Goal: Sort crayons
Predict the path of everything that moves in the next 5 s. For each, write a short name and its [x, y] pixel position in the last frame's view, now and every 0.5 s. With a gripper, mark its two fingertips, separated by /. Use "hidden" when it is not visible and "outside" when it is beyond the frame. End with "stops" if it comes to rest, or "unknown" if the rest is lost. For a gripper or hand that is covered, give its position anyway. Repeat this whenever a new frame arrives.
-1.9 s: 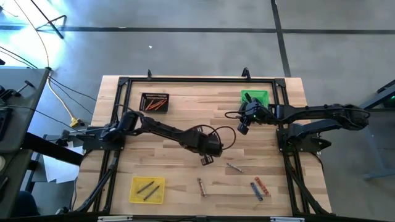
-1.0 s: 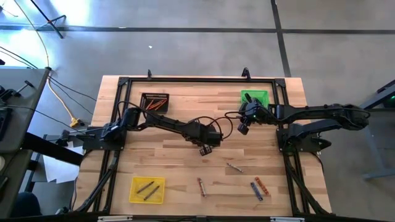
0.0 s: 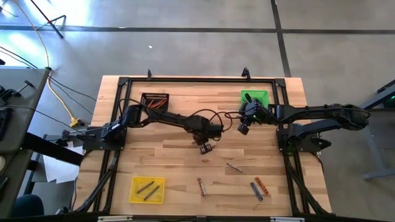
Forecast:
orange crayon: [199, 140] [196, 137] [194, 133] hidden hidden hidden hidden hidden [157, 104] stops
robot's left gripper: [198, 140]/[199, 141] [198, 139]/[198, 139] [195, 132]/[195, 132] [175, 113]/[175, 113] [158, 99]/[158, 99] [156, 103]/[156, 103] [153, 102]/[155, 103] [177, 108]/[179, 110] [205, 132]/[206, 134] [203, 147]/[203, 150] [201, 152]/[202, 156]
robot's right gripper: [237, 117]/[239, 114] [237, 117]/[239, 114] [237, 117]/[239, 114] [238, 117]/[239, 114] [239, 118]/[240, 115] [239, 118]/[241, 115] [239, 118]/[241, 115] [239, 118]/[241, 115] [239, 138]/[240, 135] [241, 152]/[242, 149] [238, 165]/[238, 162]

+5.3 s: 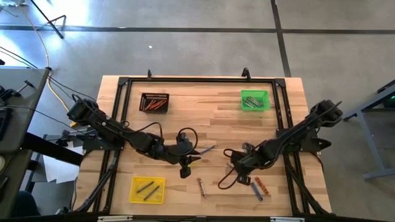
robot's left gripper: [201, 154]/[201, 157] [200, 155]/[201, 159] [201, 155]/[201, 158] [201, 155]/[201, 158] [200, 155]/[201, 158] [200, 155]/[201, 159] [200, 155]/[201, 159] [200, 155]/[201, 159] [200, 155]/[201, 159] [197, 154]/[198, 158] [200, 139]/[200, 142]
robot's right gripper: [237, 169]/[238, 165] [236, 170]/[237, 166] [236, 169]/[237, 165] [234, 168]/[236, 165] [230, 167]/[232, 163] [234, 167]/[235, 164] [236, 167]/[237, 164] [238, 164]/[238, 164] [248, 154]/[248, 154] [247, 140]/[247, 140] [248, 113]/[248, 113]

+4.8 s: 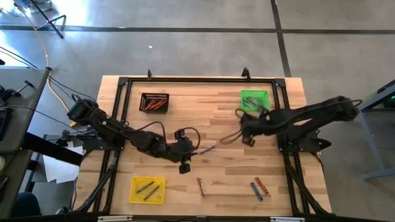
robot's left gripper: [198, 149]/[199, 152] [200, 128]/[201, 131] [200, 122]/[201, 125] [202, 122]/[203, 125] [202, 122]/[203, 125] [201, 123]/[202, 126] [203, 139]/[204, 142] [210, 147]/[210, 150] [208, 148]/[208, 151] [206, 148]/[206, 150] [203, 148]/[204, 151]
robot's right gripper: [246, 125]/[247, 125] [253, 99]/[253, 99] [256, 92]/[256, 92] [257, 96]/[258, 96] [253, 102]/[255, 101] [248, 127]/[249, 125] [242, 139]/[243, 136] [244, 148]/[245, 145] stops

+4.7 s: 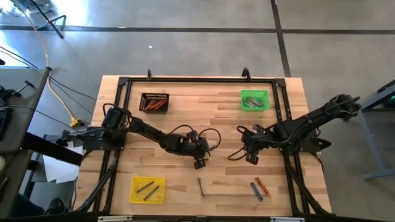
robot's left gripper: [205, 148]/[206, 151] [202, 148]/[203, 151] [202, 150]/[202, 150] [205, 151]/[205, 151] [196, 155]/[196, 155] [162, 175]/[162, 175] [147, 188]/[147, 188] [140, 191]/[140, 191] [144, 194]/[144, 195] [142, 194]/[144, 195] [149, 189]/[150, 191]

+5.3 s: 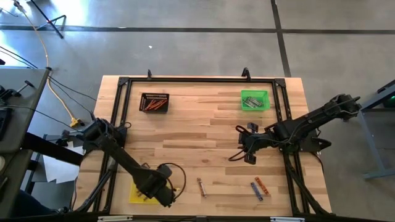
robot's left gripper: [156, 183]/[157, 184] [167, 181]/[167, 183] [187, 161]/[187, 163] [190, 152]/[191, 153] [191, 147]/[192, 148] [190, 165]/[190, 167] [193, 166]/[193, 168] [195, 167]/[195, 168] [201, 163]/[201, 164] [201, 169]/[201, 171] [201, 171]/[202, 173]
robot's right gripper: [238, 148]/[239, 144] [238, 148]/[239, 144] [247, 152]/[249, 149] [262, 172]/[264, 169] [262, 174]/[264, 171] [254, 177]/[256, 174] [253, 176]/[254, 173] [252, 181]/[253, 178] [262, 198]/[263, 195] [260, 195]/[261, 192] [249, 185]/[250, 182]

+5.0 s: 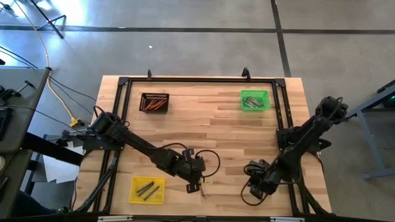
red-orange crayon: [201, 187] [201, 187] [201, 187] [201, 187] [201, 187] [201, 187] [201, 187] hidden hidden hidden [187, 183]
robot's left gripper: [201, 171]/[202, 173] [203, 165]/[203, 167] [205, 154]/[206, 156] [201, 153]/[202, 155] [192, 165]/[192, 167] [189, 175]/[189, 177] [196, 177]/[197, 179] [187, 169]/[187, 171] [181, 173]/[181, 175] [166, 184]/[167, 186] [166, 184]/[167, 187]
robot's right gripper: [249, 185]/[250, 182] [249, 181]/[250, 178] [253, 170]/[254, 167] [244, 164]/[245, 160] [226, 169]/[227, 165] [214, 175]/[214, 172] [204, 180]/[206, 176] [202, 185]/[204, 182] [200, 184]/[202, 181] [203, 182]/[205, 179] [206, 182]/[208, 179]

